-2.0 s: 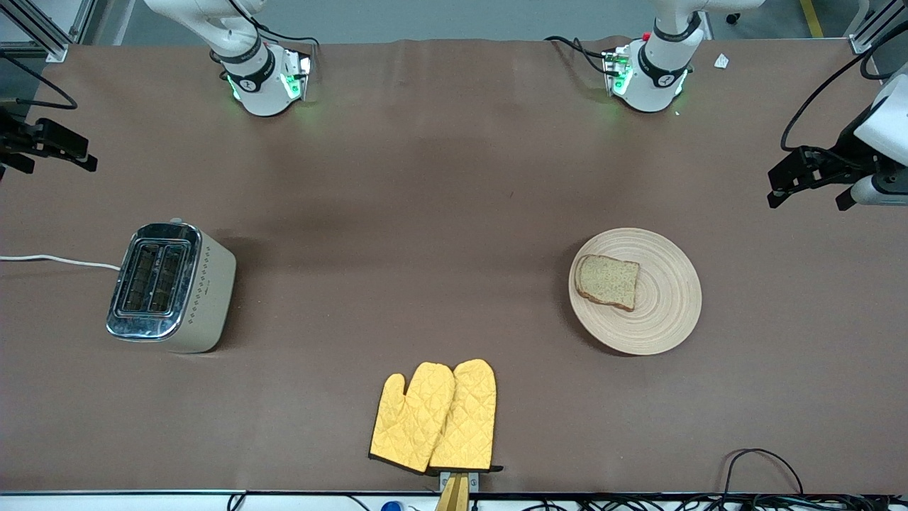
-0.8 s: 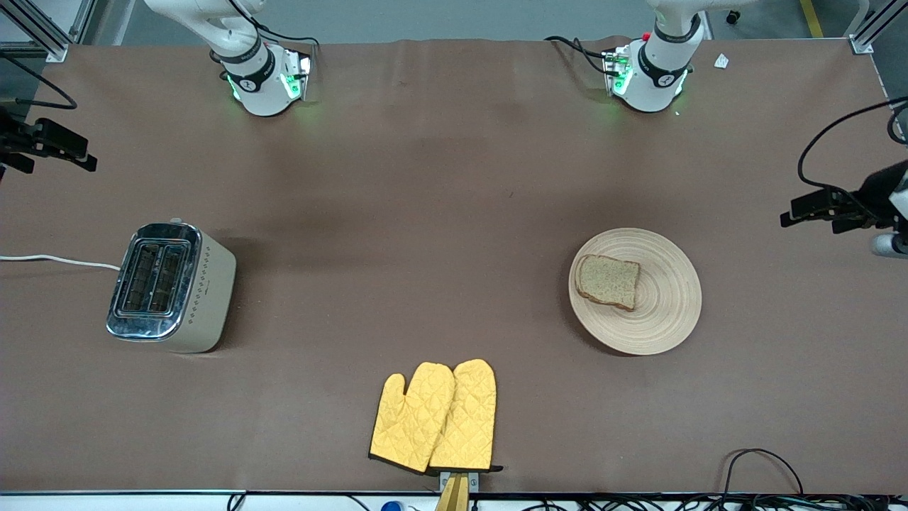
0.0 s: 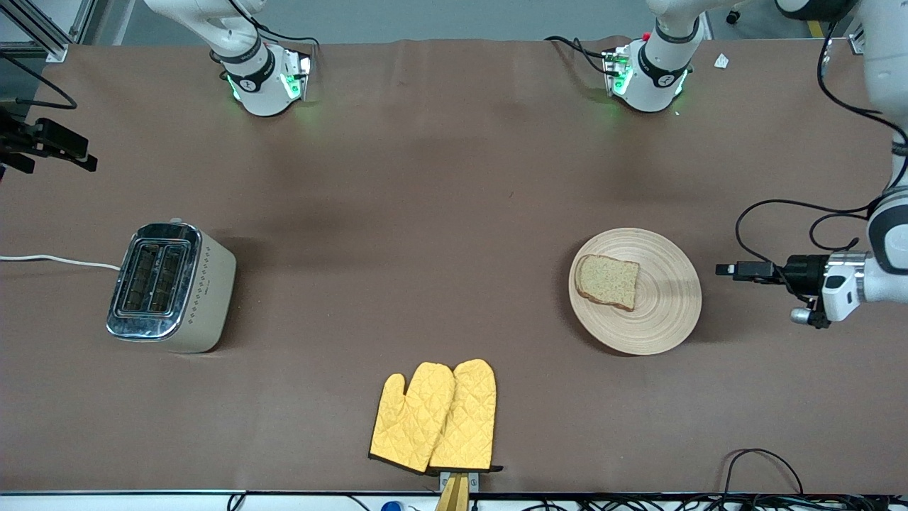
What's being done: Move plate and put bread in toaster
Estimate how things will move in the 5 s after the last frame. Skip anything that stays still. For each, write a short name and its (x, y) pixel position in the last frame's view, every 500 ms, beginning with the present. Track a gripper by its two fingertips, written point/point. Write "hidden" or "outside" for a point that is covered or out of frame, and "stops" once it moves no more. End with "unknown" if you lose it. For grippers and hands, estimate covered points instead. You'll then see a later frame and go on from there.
round wooden plate: (634, 291) (634, 291) (634, 291) (634, 291) (607, 288) (530, 302) (453, 295) (380, 282) (371, 282) stops
slice of bread: (609, 281) (609, 281) (609, 281) (609, 281) (583, 275) (506, 289) (430, 285) (357, 275) (349, 274) stops
robot's left gripper: (718, 270)/(733, 275) (704, 282)/(717, 288) (687, 288)/(698, 295) (676, 290)/(679, 293) (655, 296)/(656, 297) (588, 309)/(588, 310) (481, 302)/(482, 303) (425, 281)/(427, 282) (415, 280)/(419, 281) (442, 305)/(461, 309) (551, 306)/(573, 312)
robot's right gripper: (35, 168)/(93, 166) (36, 168)/(94, 166) (36, 168)/(94, 166) (36, 168)/(94, 166) (36, 168)/(94, 166) (36, 169)/(94, 167) (68, 214)/(121, 212) (110, 239)/(158, 240) (158, 254)/(204, 258) (208, 275)/(249, 282) (273, 269)/(309, 278)

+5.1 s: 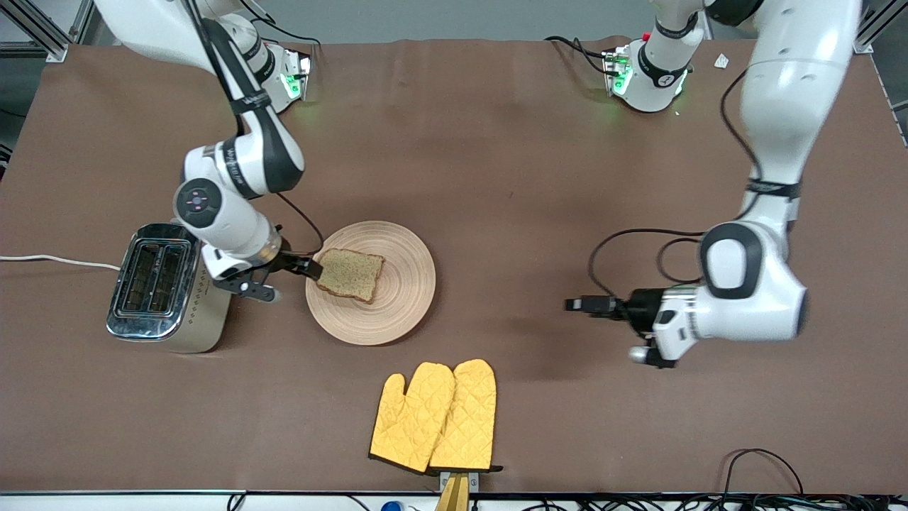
slice of bread: (349, 274) (349, 274) (349, 274) (349, 274) (349, 274) (349, 274) (341, 275) (312, 277) (269, 272) (226, 269) (193, 271)
robot's left gripper: (565, 305)/(588, 311) (645, 284)/(684, 295) (716, 262)/(765, 269) (741, 223)/(800, 226) (735, 204)/(792, 207) (746, 206)/(804, 208) (756, 207)/(816, 209) (757, 207)/(817, 209) (761, 207)/(822, 208) stops
robot's right gripper: (278, 267)/(315, 277) (300, 261)/(336, 271) (305, 262)/(332, 271) (309, 264)/(329, 270) (312, 265)/(327, 269) (318, 267)/(321, 268) (318, 265)/(319, 266) (284, 268)/(285, 268) (242, 262)/(243, 262) (192, 255)/(194, 256) (161, 259)/(162, 259)

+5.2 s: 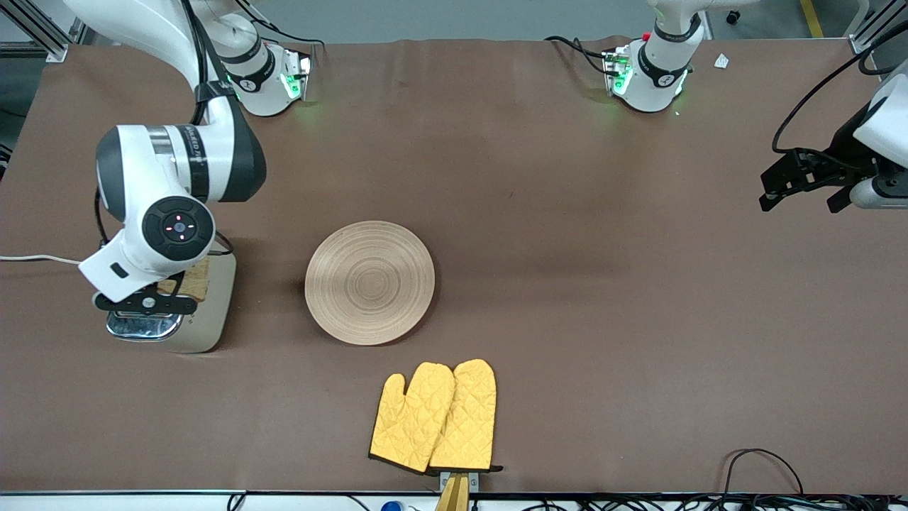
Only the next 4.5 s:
slice of bread: (182, 273) (168, 273) (159, 273) hidden hidden hidden hidden hidden hidden (157, 282)
robot's right gripper: (142, 259)/(143, 259) (112, 257)/(114, 257) (115, 255)/(116, 255) (108, 256)/(110, 257) (113, 261)/(114, 261) (131, 271)/(132, 271) (146, 279)/(152, 280) (141, 271)/(186, 277) (134, 234)/(192, 247) (79, 185)/(140, 200)

